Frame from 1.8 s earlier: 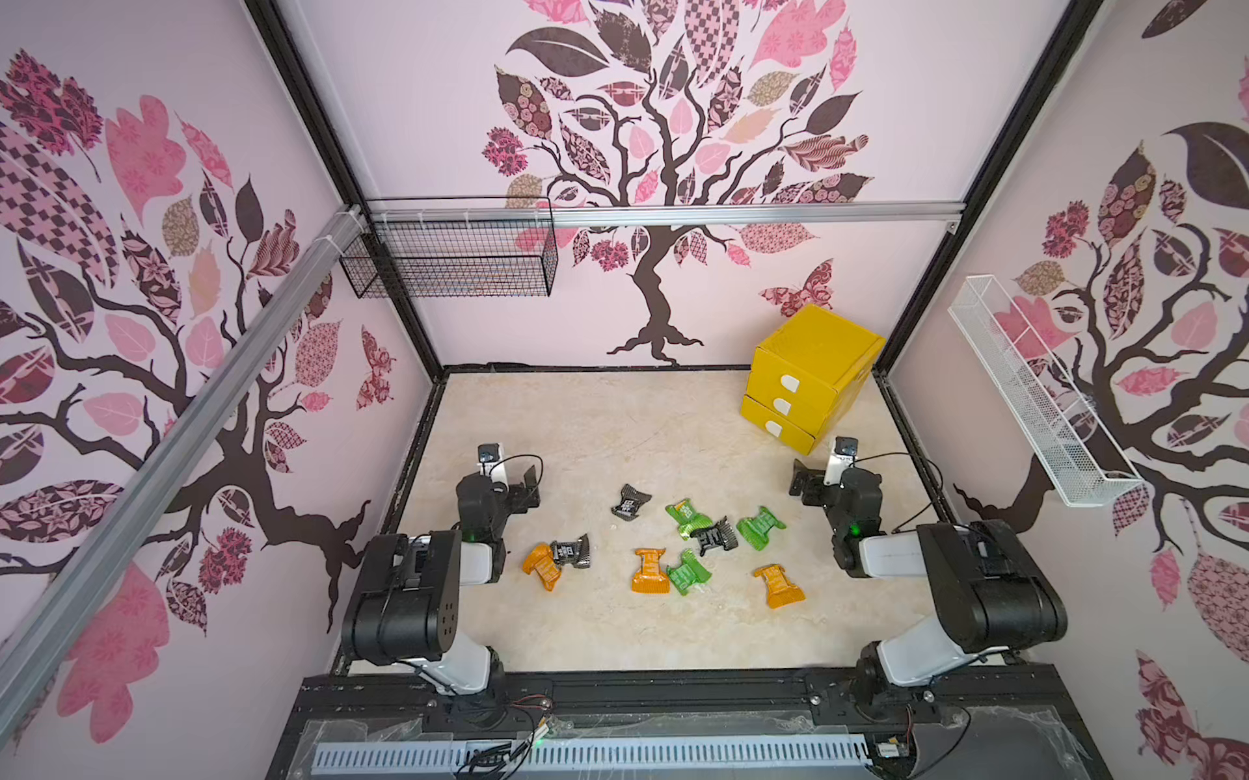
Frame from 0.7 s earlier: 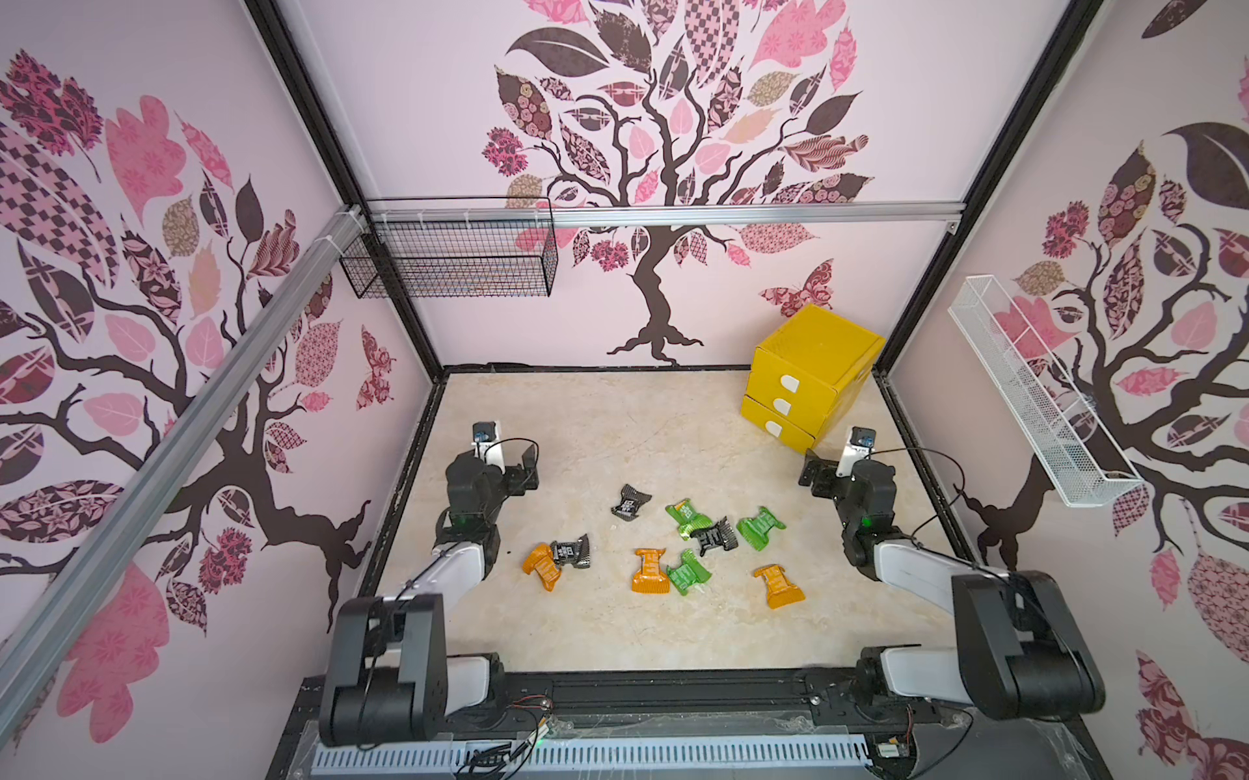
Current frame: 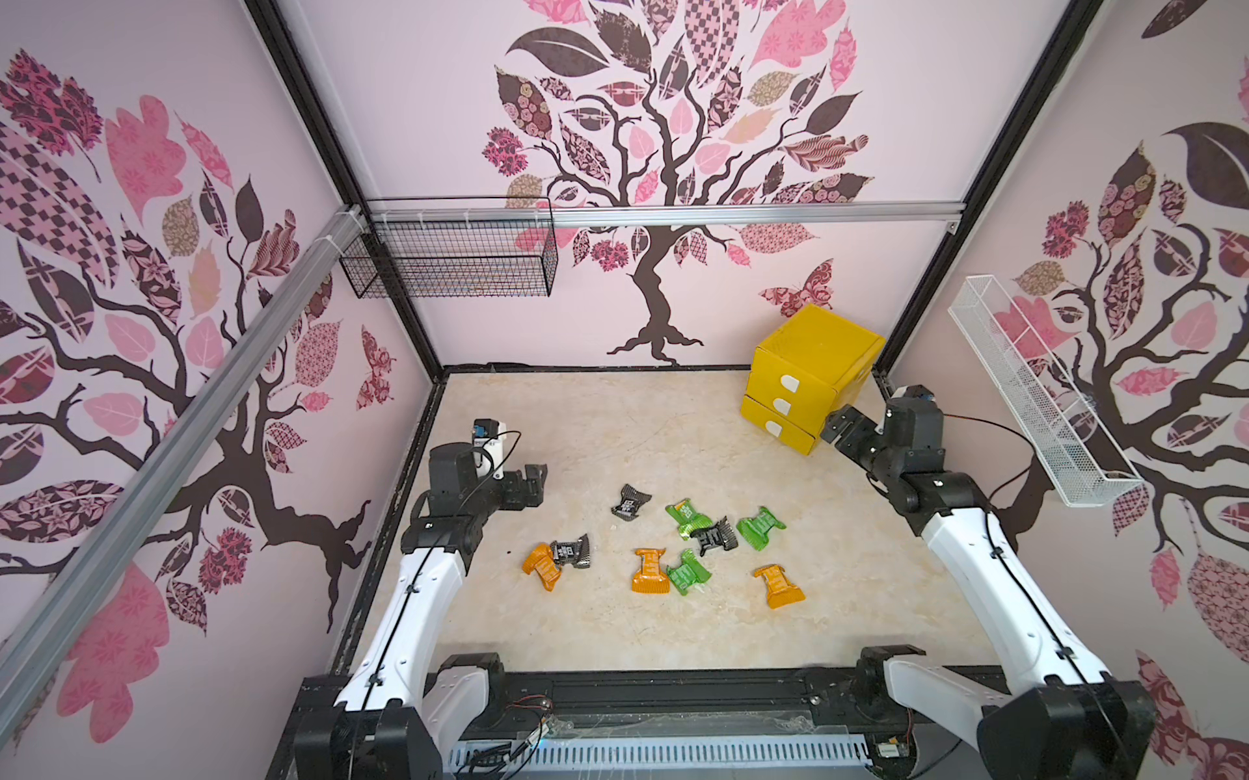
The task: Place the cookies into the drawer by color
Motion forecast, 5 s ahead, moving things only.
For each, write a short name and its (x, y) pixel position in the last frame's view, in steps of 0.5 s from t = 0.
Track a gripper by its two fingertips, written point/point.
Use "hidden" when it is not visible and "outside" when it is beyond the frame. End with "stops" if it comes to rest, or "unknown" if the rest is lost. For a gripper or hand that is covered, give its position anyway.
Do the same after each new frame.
yellow drawer cabinet: (810, 378) (810, 378) (810, 378) (807, 378) (774, 373) (719, 373) (675, 386) (675, 386) (678, 387) (699, 392) (699, 392)
yellow drawer with white handle: (806, 367) (806, 367) (806, 367) (803, 366) (773, 362) (716, 363) (673, 380) (673, 380) (677, 381) (701, 388) (701, 388)
robot's left gripper: (501, 468)/(546, 468) (510, 470)/(555, 473) (511, 468)/(556, 473) (513, 468)/(558, 474) (514, 469)/(559, 475) (535, 466)/(577, 481) (574, 391)/(608, 412) (609, 380)/(634, 402) (626, 384)/(647, 404) (649, 399)/(665, 414) (637, 382)/(664, 403)
robot's right gripper: (829, 416)/(870, 444) (861, 357)/(903, 390) (858, 332)/(894, 362) (841, 336)/(868, 363) (810, 336)/(831, 355) (752, 341)/(772, 353) (708, 352)/(731, 361) (708, 352)/(731, 364) (705, 351)/(728, 364) (715, 345)/(740, 359) (751, 369)/(781, 388)

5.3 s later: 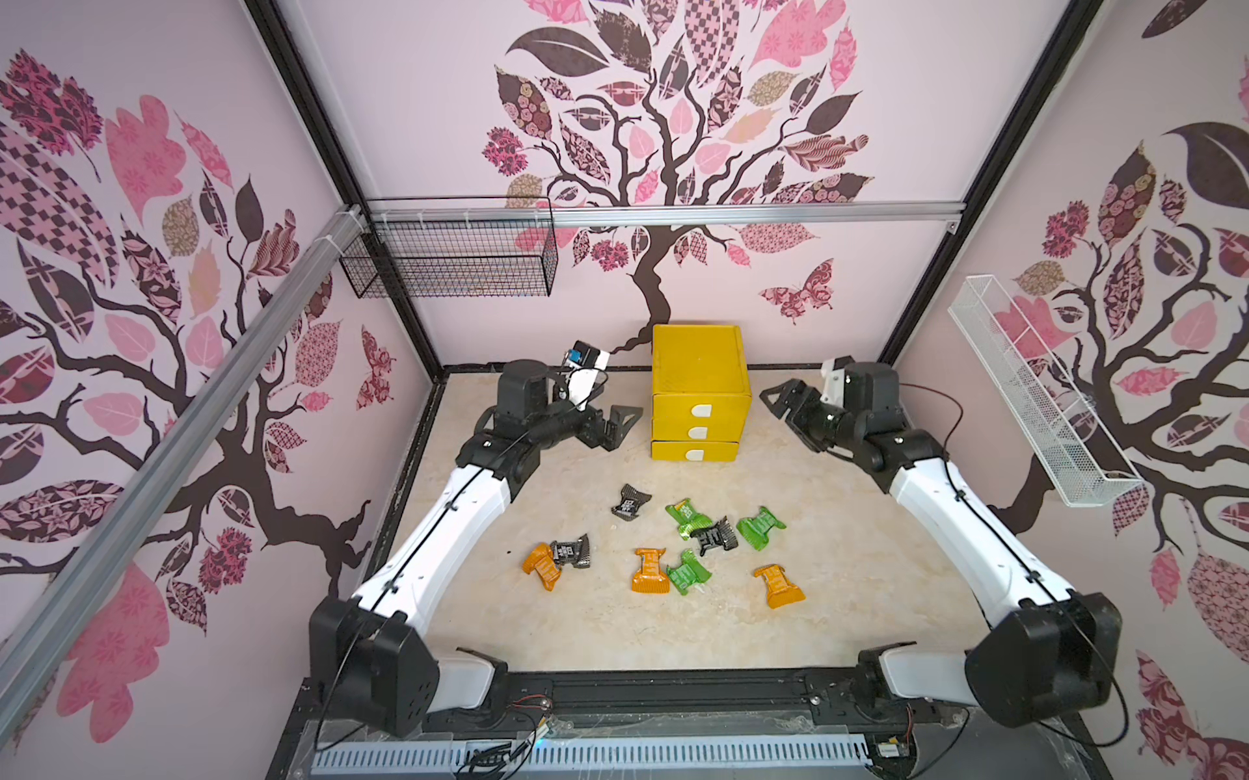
robot's left gripper: (603, 388)/(640, 410) (546, 456)/(588, 470) stops
robot's right gripper: (760, 394)/(785, 417) (723, 428)/(734, 452) (705, 413)/(708, 436) (701, 411)/(700, 430) (704, 404)/(702, 424) (703, 398)/(701, 418) (705, 395)/(703, 414) (703, 398)/(702, 412) (703, 405)/(701, 419) (704, 419)/(704, 434) (709, 400)/(707, 423)

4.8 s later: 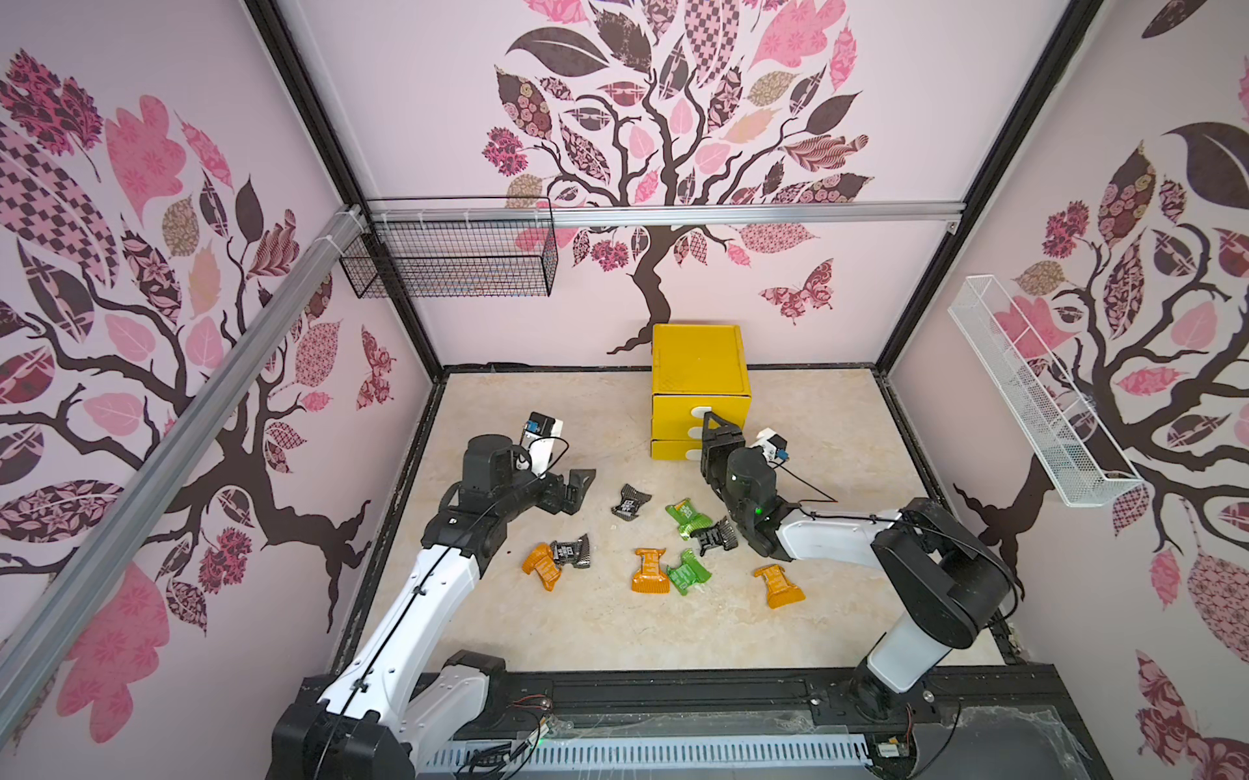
yellow drawer with white handle: (701, 390) (701, 390) (699, 386) (699, 384) (699, 386) (699, 394) (700, 405) (701, 414) stops
robot's left gripper: (553, 456)/(595, 473) (552, 456)/(595, 473) (553, 456)/(595, 473) (553, 456)/(595, 473) (553, 456)/(595, 474) (554, 458)/(596, 476) (556, 459)/(598, 477) (556, 459)/(598, 477) (556, 459)/(598, 477) (564, 462)/(604, 481) (587, 485)/(626, 502)
robot's right gripper: (707, 413)/(706, 434) (706, 395)/(704, 418) (699, 392)/(698, 413) (699, 396)/(697, 410) (699, 398)/(698, 410) (700, 409)/(698, 420) (700, 422)/(700, 434) (702, 435)/(702, 447) (703, 442)/(703, 464) (720, 453)/(731, 480) (751, 465)/(790, 476)

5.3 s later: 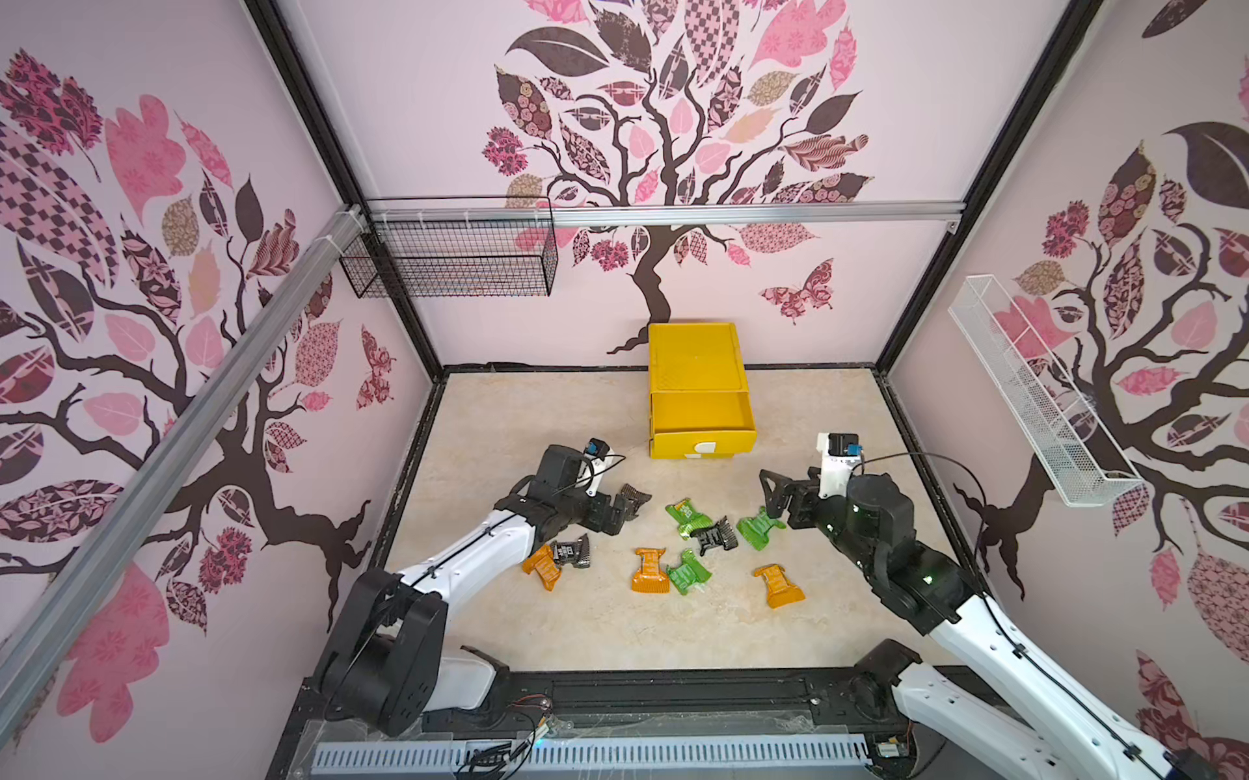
black cookie packet: (630, 503) (630, 503) (630, 503) (629, 503) (626, 500) (621, 462) (625, 407) (683, 378) (719, 391) (724, 406) (722, 418)
robot's left gripper: (593, 494)/(632, 509) (608, 500)/(644, 513) (610, 502)/(640, 513) (614, 507)/(630, 512) (611, 510)/(627, 516) (597, 481)/(613, 486) (603, 408)/(620, 415) (667, 380)/(682, 392) (704, 394)/(718, 406) (709, 400)/(723, 412) (704, 395)/(730, 414)
robot's right gripper: (761, 473)/(808, 470) (761, 507)/(807, 485) (765, 528)/(809, 500) (772, 518)/(819, 493) (775, 515)/(823, 490) (778, 512)/(828, 488) stops

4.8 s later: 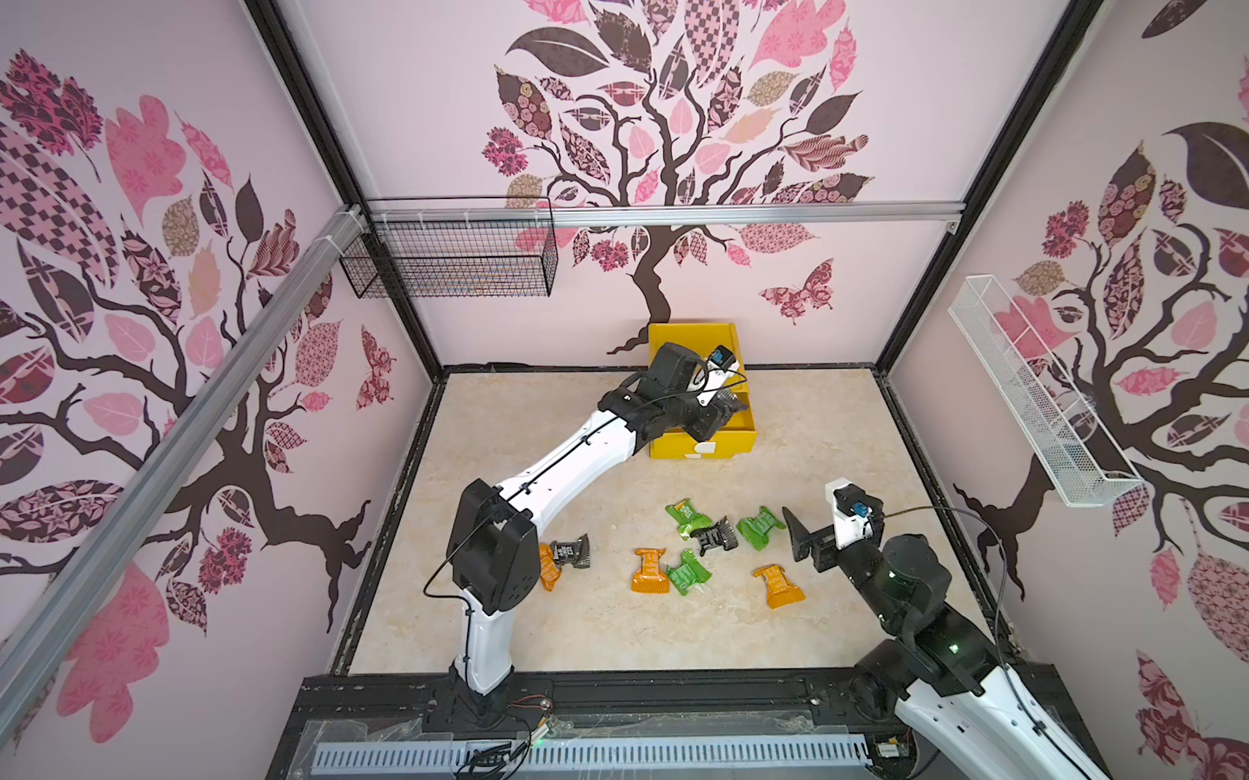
black cookie packet: (714, 536) (714, 536) (714, 536) (714, 536) (714, 536) (714, 536) (714, 536) (714, 536) (714, 536) (717, 525) (721, 510)
robot's left gripper: (708, 399)/(727, 415) (693, 381)/(729, 407) (652, 385)/(693, 418) (582, 415)/(624, 446) (544, 460)/(587, 486) (512, 454)/(561, 469) (525, 464)/(571, 481) stops
robot's right gripper: (783, 509)/(835, 487) (782, 510)/(834, 487) (774, 515)/(823, 491) (764, 509)/(808, 489) (747, 513)/(781, 512) (736, 527)/(764, 535) (725, 535)/(749, 545) (722, 535)/(740, 543) (720, 532)/(733, 536) (728, 527)/(729, 527) (741, 521)/(741, 521)

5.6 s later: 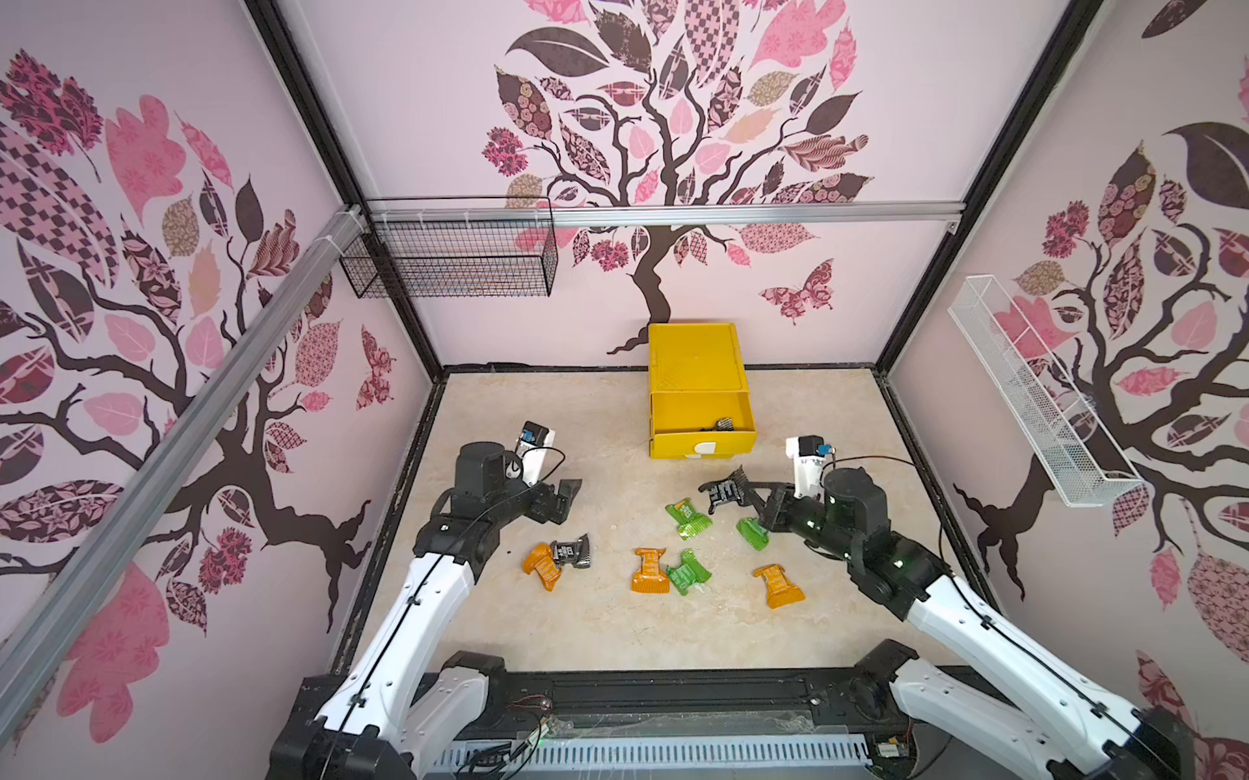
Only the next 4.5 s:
black cookie packet: (726, 491) (708, 448) (689, 406) (681, 411) (679, 425) stops
robot's left gripper: (536, 464)/(580, 483) (544, 466)/(586, 485) (545, 465)/(587, 486) (547, 466)/(589, 487) (548, 466)/(589, 487) (553, 470)/(592, 496) (553, 474)/(591, 502) (553, 475)/(590, 504) (553, 481)/(590, 511) (560, 492)/(586, 531)
robot's right gripper: (745, 486)/(745, 486) (729, 439)/(729, 439) (708, 400)/(708, 400) (694, 404)/(696, 404) (688, 400)/(703, 404) (710, 397)/(736, 399) (743, 421)/(790, 413) (771, 472)/(823, 456) (778, 506)/(829, 487) (781, 516)/(831, 494)

